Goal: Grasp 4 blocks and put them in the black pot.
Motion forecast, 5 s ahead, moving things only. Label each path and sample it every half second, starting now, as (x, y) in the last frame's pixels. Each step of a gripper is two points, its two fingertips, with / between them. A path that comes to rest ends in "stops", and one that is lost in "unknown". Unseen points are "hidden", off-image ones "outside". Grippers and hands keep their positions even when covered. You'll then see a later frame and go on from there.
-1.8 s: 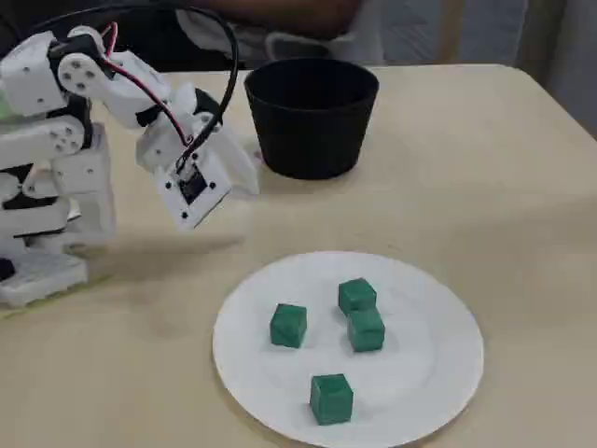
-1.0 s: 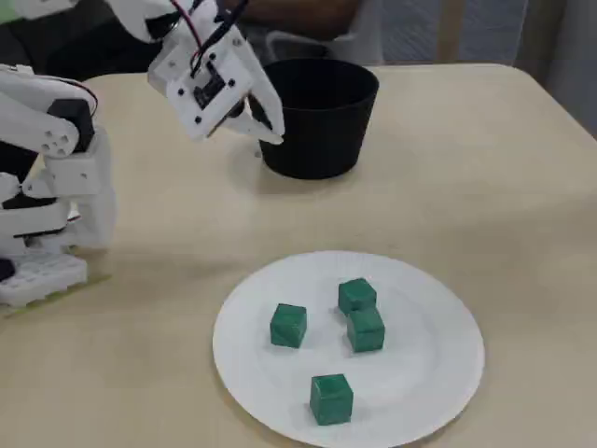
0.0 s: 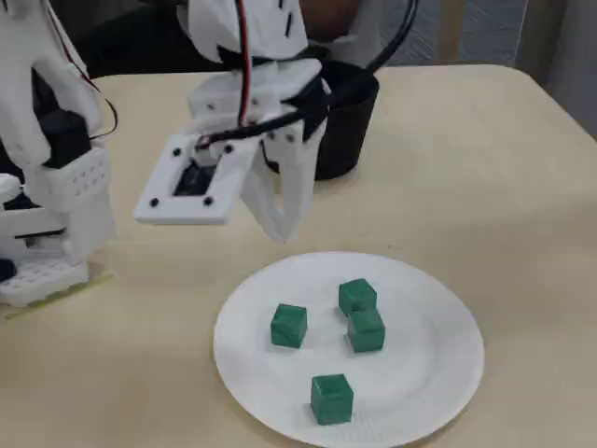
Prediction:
green block: (331, 399) (331, 399) (331, 399) (331, 399) (331, 399) (352, 391) (372, 382) (456, 93) (342, 21) (319, 49) hidden
white robot gripper: (280, 242)/(286, 240) (295, 291)/(302, 292) (311, 326)/(340, 352) (312, 338)/(357, 385) (319, 373)/(360, 422) (338, 367)/(374, 409) (357, 361)/(388, 396) (439, 105)/(474, 84) (331, 34)/(354, 11) (309, 60)/(329, 38) (311, 78)/(324, 64)

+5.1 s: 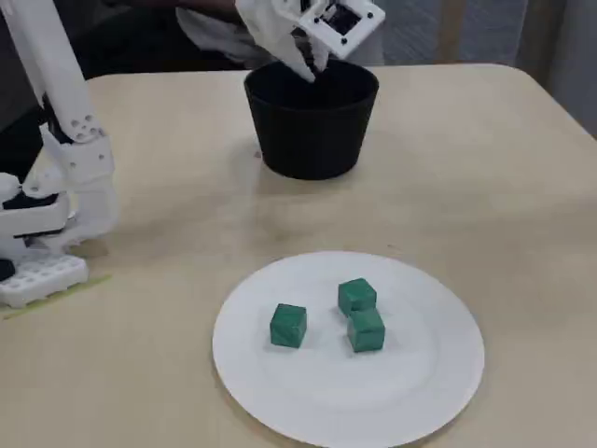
green block: (357, 297) (357, 297) (357, 297) (357, 297) (359, 296) (362, 296) (363, 296) (364, 296) (364, 276) (361, 169) (358, 63)
white robot gripper: (312, 80)/(323, 69) (347, 184)/(354, 177) (320, 259)/(326, 254) (327, 261)/(333, 256) (337, 275)/(344, 268) (347, 295)/(370, 278) (349, 301)/(393, 271) (350, 306)/(388, 280) (351, 288)/(383, 267) (350, 184)/(380, 162) (350, 80)/(377, 58)

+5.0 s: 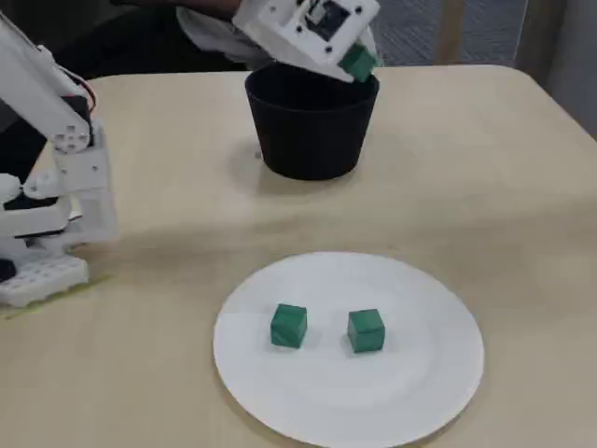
green block: (358, 63) (335, 63) (312, 64) hidden hidden hidden hidden hidden hidden hidden hidden
white robot gripper: (350, 80)/(377, 58) (327, 77)/(350, 57) (305, 75)/(324, 56) (322, 87)/(327, 79) (332, 203)/(339, 201) (362, 270)/(369, 264) (375, 315)/(382, 308) (353, 314)/(403, 303) (339, 314)/(421, 293) (338, 324)/(409, 306) (339, 337)/(390, 324)

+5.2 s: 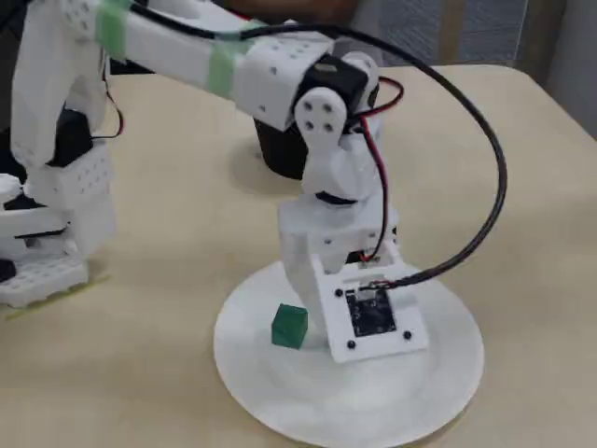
green block: hidden (426, 71) (341, 22) (316, 44) hidden hidden hidden hidden hidden hidden hidden
white robot gripper: (340, 342)/(382, 331) (389, 156)/(424, 133) (326, 34)/(353, 7) (302, 51)/(326, 33) (315, 73)/(333, 59) (315, 91)/(324, 82) (290, 190)/(296, 187) (278, 281)/(290, 279) (278, 307)/(318, 306) (277, 313)/(359, 310) (271, 316)/(368, 312)

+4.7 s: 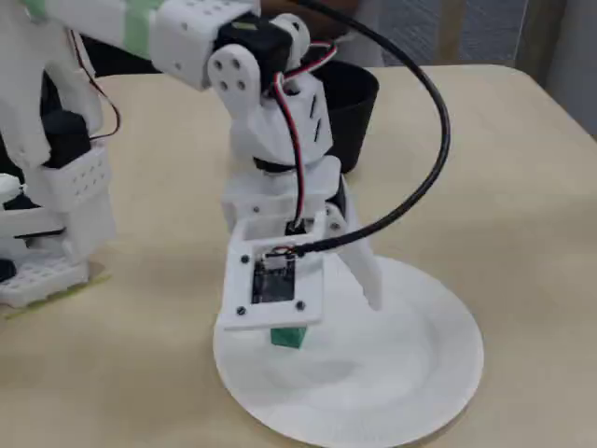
green block: (288, 326) (288, 326) (288, 326) (291, 327) (344, 252) (346, 129) (318, 54) hidden hidden hidden hidden
white robot gripper: (279, 315)/(377, 309) (265, 317)/(362, 315) (259, 322)/(353, 323) (271, 337)/(314, 340) (326, 264)/(368, 252) (333, 143)/(365, 120) (312, 68)/(333, 46) (303, 65)/(327, 43) (300, 77)/(336, 49) (313, 113)/(331, 96) (314, 152)/(317, 143)

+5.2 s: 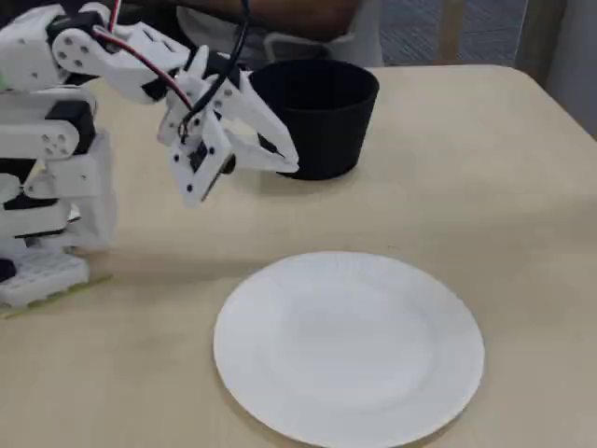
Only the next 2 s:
white robot gripper: (295, 171)/(298, 163) (280, 197)/(284, 190) stops

